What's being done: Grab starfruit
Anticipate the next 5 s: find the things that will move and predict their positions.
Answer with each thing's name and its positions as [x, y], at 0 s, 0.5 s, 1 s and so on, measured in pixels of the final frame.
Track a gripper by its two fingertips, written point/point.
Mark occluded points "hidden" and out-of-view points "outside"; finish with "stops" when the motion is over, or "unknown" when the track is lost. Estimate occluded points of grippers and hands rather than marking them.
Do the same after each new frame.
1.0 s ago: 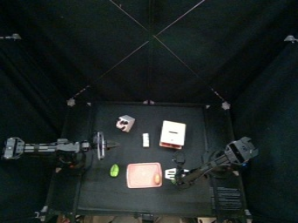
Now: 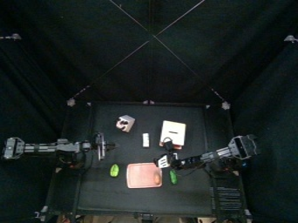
robot's left gripper: [119, 145]/[119, 149] [118, 148]/[118, 156] [116, 155]/[116, 162] [114, 158]/[116, 165] [109, 157]/[114, 163] [108, 161]/[114, 165] [111, 168]/[117, 173] [111, 171]/[118, 176] [114, 172]/[121, 177] [115, 170]/[122, 174] [115, 170]/[122, 174]
robot's right gripper: [151, 158]/[158, 155] [148, 155]/[154, 149] [149, 148]/[155, 142] [152, 146]/[158, 140] [152, 147]/[159, 141] stops

